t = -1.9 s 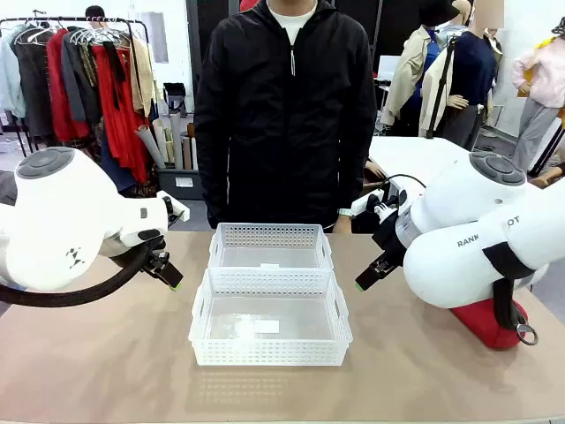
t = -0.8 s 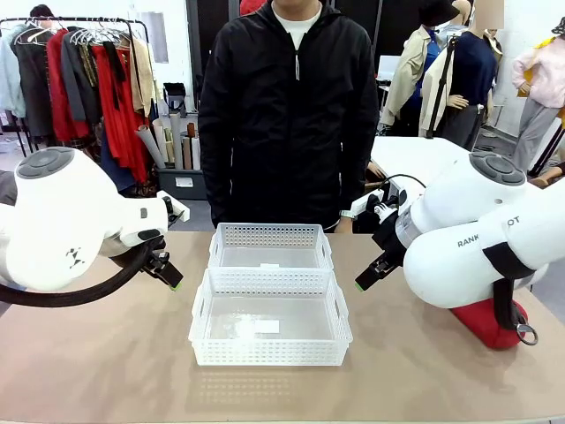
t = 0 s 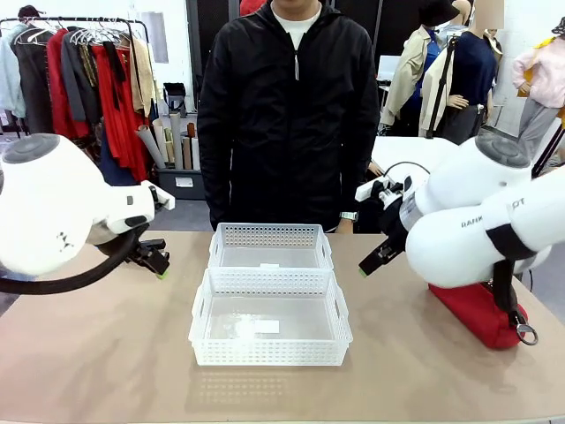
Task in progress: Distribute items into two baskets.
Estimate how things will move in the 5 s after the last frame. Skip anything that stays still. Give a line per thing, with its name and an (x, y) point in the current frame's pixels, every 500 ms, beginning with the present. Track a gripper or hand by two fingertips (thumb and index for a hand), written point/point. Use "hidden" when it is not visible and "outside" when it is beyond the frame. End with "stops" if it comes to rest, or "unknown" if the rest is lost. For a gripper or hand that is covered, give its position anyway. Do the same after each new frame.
hand on the right: (335, 249)/(342, 261) (335, 249)/(343, 261) (337, 248)/(344, 259) (337, 230)/(340, 242) (337, 208)/(335, 222) (355, 203)/(363, 217) (398, 224)/(440, 237) (395, 222)/(434, 233) (393, 222)/(432, 232) (393, 225)/(430, 236) (398, 229)/(437, 239)
robot's left gripper: (165, 276)/(134, 260) (140, 243)/(112, 235) (78, 224)/(50, 222) (46, 200)/(16, 204) (19, 188)/outside (15, 181)/outside stops
robot's right gripper: (391, 255)/(363, 274) (410, 228)/(384, 244) (447, 210)/(425, 217) (494, 191)/(475, 190) (528, 196)/(511, 191) (546, 198)/(529, 192) stops

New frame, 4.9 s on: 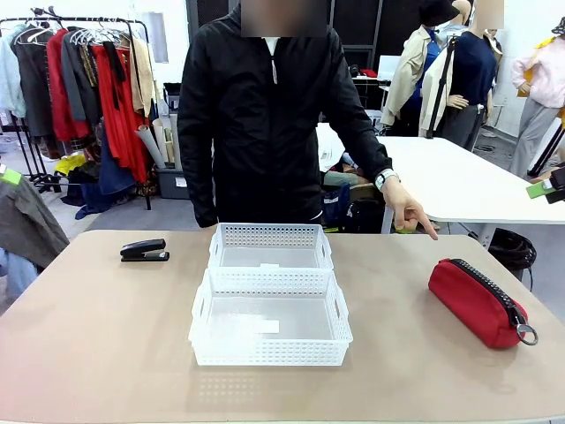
robot's left gripper: (16, 181)/outside (16, 181)/outside (18, 175)/outside (30, 169)/(6, 181) (41, 172)/(18, 183) stops
robot's right gripper: (547, 199)/(529, 193) (547, 199)/(529, 193) (539, 202)/(521, 197) (528, 223)/(511, 226) (520, 250)/(507, 261) (513, 264)/(504, 285) (510, 274)/(502, 297) (501, 270)/(485, 291) (490, 276)/(467, 294) (485, 291)/(463, 309) (480, 294)/(464, 306)

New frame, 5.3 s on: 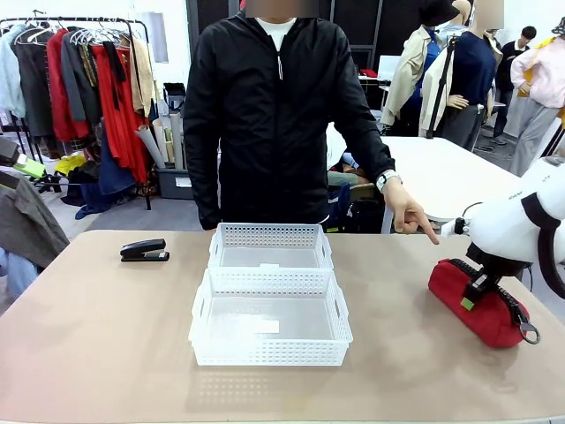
red zippered pencil case: (480, 303) (480, 304) (478, 289) (474, 263) (470, 237) (472, 221) (478, 210) stops
hand on the left: (218, 252)/(212, 262) (218, 252)/(212, 262) (217, 252)/(211, 262) (216, 252)/(210, 262) (214, 252)/(208, 262) (215, 251)/(209, 261) (217, 249)/(211, 260) (238, 227)/(230, 236) (257, 212)/(245, 225) (276, 199)/(257, 218) (290, 189)/(266, 213)
hand on the right: (398, 231)/(438, 244) (396, 228)/(434, 241) (377, 229)/(409, 241) (349, 233)/(371, 245) (322, 237)/(334, 249) (314, 240)/(322, 252) (319, 242)/(327, 253) stops
robot's right gripper: (477, 298)/(468, 305) (474, 302)/(472, 303) (474, 302)/(472, 303) (463, 284)/(462, 285) (459, 238)/(459, 240) (467, 219)/(467, 221) (472, 209)/(472, 211) stops

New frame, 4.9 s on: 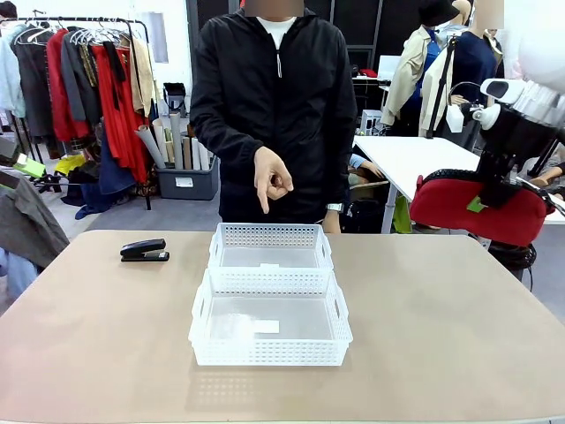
red zippered pencil case: (479, 208) (477, 208) (475, 208) (449, 210) (420, 216) (400, 221) (388, 223) (379, 225) (397, 223) (414, 221) (427, 220)
hand on the left: (290, 189)/(267, 213) (289, 191)/(266, 214) (288, 192)/(265, 214) (288, 196)/(265, 218) (289, 200)/(265, 222) (289, 203)/(265, 224) (288, 203)/(266, 224) (287, 197)/(268, 215) (285, 163)/(279, 169) (282, 129)/(290, 123) (280, 102)/(298, 87)
robot's right gripper: (472, 210)/(473, 211) (472, 210)/(473, 211) (471, 210)/(471, 212) (445, 214)/(445, 216) (416, 215)/(417, 217) (397, 224)/(397, 226) (385, 225)/(386, 227) (371, 227)/(372, 229) (359, 224)/(359, 225) (397, 224)/(398, 225) (422, 224)/(423, 226)

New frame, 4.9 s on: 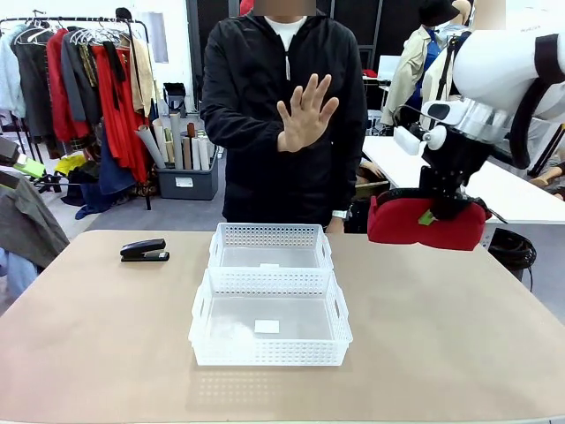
red zippered pencil case: (427, 220) (427, 220) (427, 220) (427, 220) (427, 220) (427, 220) (423, 231) (418, 243) (420, 259) (386, 265) (352, 271)
hand on the left: (280, 102)/(298, 87) (278, 101)/(297, 86) (277, 101)/(296, 86) (300, 119)/(313, 97) (282, 243)/(259, 271) (280, 235)/(257, 262) (282, 236)/(260, 264) stops
robot's right gripper: (422, 223)/(424, 225) (422, 224)/(423, 226) (422, 224)/(423, 226) (422, 224)/(423, 226) (422, 224)/(423, 226) (422, 224)/(423, 226) (412, 232)/(414, 234) (414, 249)/(416, 251) (413, 265)/(415, 268) (385, 275)/(387, 277) (350, 278)/(352, 281)

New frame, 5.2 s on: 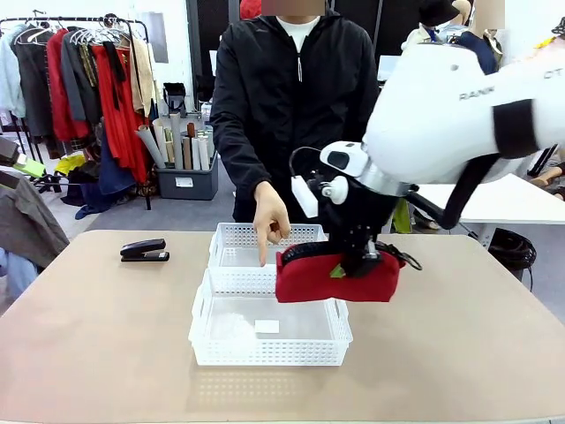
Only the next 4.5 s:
red zippered pencil case: (338, 273) (305, 274) (284, 279) (281, 292) (279, 306) (278, 317) stops
hand on the left: (286, 237)/(262, 266) (282, 237)/(259, 265) (278, 229)/(258, 256) (276, 211)/(262, 234) (263, 213)/(253, 231) (246, 234)/(237, 246) outside outside outside outside
robot's right gripper: (333, 278)/(334, 281) (296, 275)/(297, 278) (277, 280)/(278, 283) (276, 301)/(277, 304) (276, 308)/(276, 311) (275, 322)/(276, 325) (273, 308)/(277, 325) (276, 274)/(283, 307) (281, 273)/(290, 307) (281, 275)/(290, 309)

